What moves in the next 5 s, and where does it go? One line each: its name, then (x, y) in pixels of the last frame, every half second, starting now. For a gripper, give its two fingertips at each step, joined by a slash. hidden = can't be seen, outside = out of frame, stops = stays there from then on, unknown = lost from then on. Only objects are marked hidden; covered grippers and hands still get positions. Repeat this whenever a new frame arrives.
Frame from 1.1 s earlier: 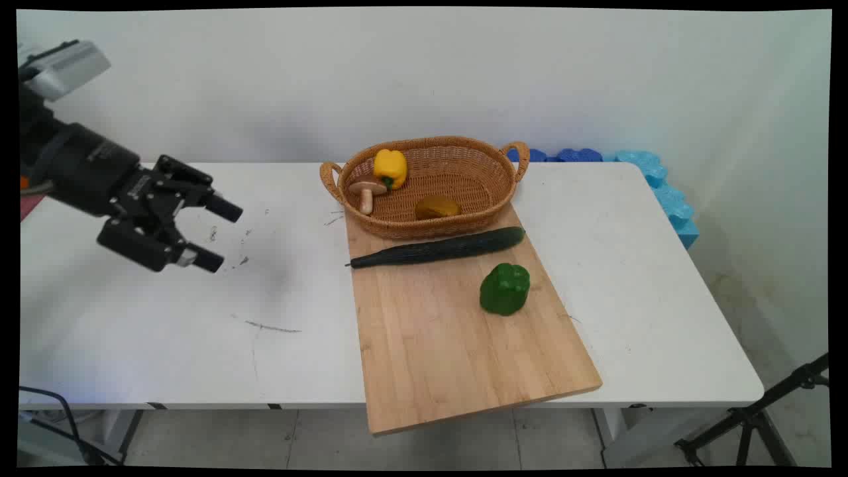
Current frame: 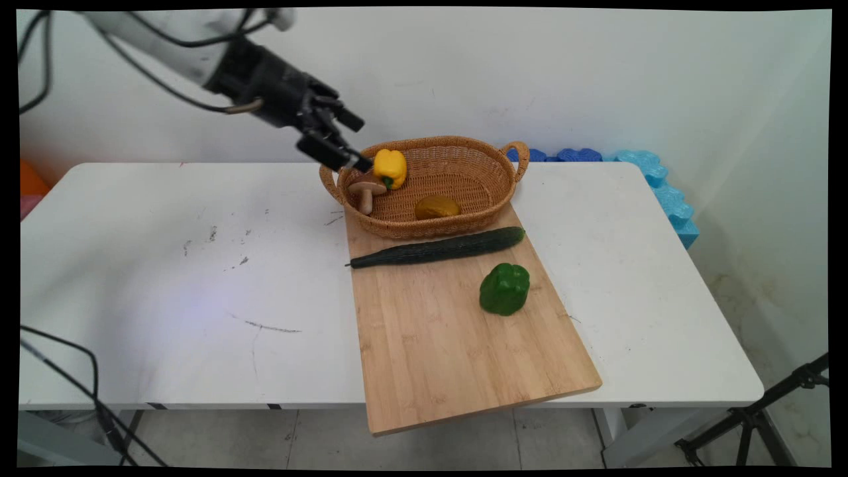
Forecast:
yellow-brown potato: (437, 211) (437, 211) (437, 211) (437, 211) (437, 211) (439, 209) (445, 203) (453, 187) (455, 162) (444, 169) (427, 209)
black two-finger gripper: (362, 126)/(370, 167) (394, 120)/(400, 160) (413, 129)/(414, 167) (426, 149)/(422, 185) (436, 170)/(429, 204) (442, 184)/(435, 215) (447, 190)/(444, 213) (454, 174)/(454, 197) (453, 150)/(459, 172) (443, 157)/(451, 179) (426, 196)/(434, 218)

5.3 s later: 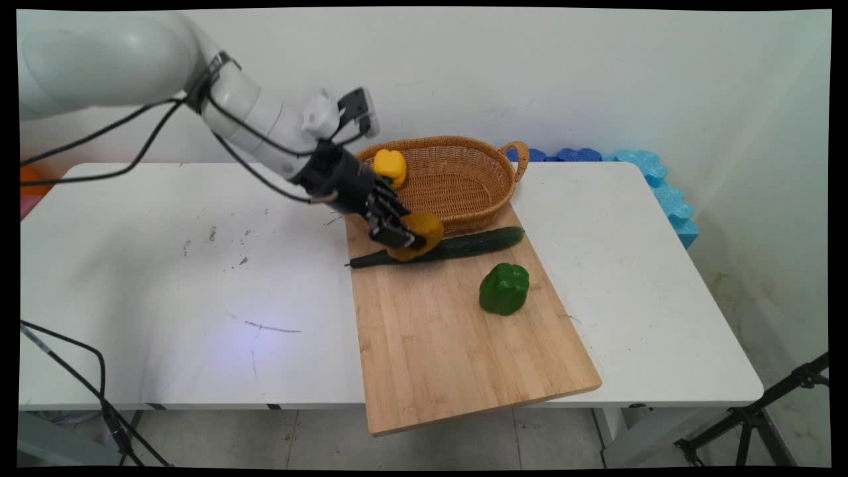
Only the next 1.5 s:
yellow-brown potato: (415, 236) (417, 275) (424, 295) (428, 303)
black two-finger gripper: (415, 221)/(423, 244) (418, 263)/(424, 286) (425, 283)/(431, 306) (429, 290)/(435, 314)

